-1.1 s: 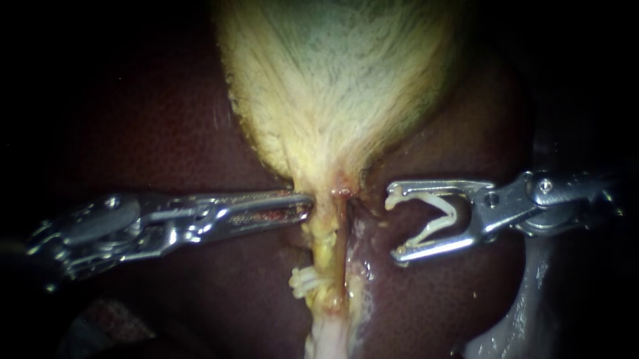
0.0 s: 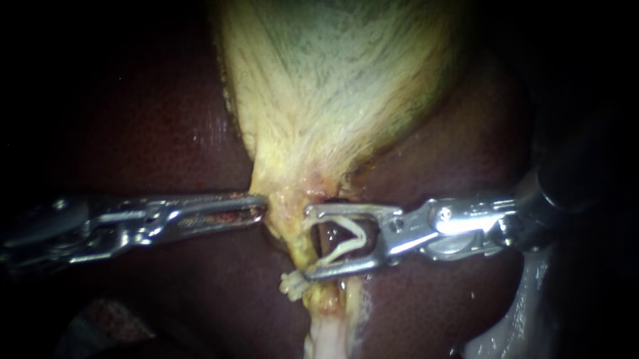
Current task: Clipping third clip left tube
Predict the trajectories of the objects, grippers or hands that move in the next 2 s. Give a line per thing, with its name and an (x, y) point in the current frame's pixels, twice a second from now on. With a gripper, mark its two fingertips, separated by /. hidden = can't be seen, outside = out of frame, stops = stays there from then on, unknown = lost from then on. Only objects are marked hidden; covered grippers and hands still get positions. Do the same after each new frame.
white surgical clip: (335, 239) (322, 248) (309, 258) (301, 264) (302, 259)
right gripper: (307, 210)/(303, 276) (300, 220)/(290, 283) (294, 230)/(278, 290) (290, 236)/(270, 297) (291, 231)/(272, 292)

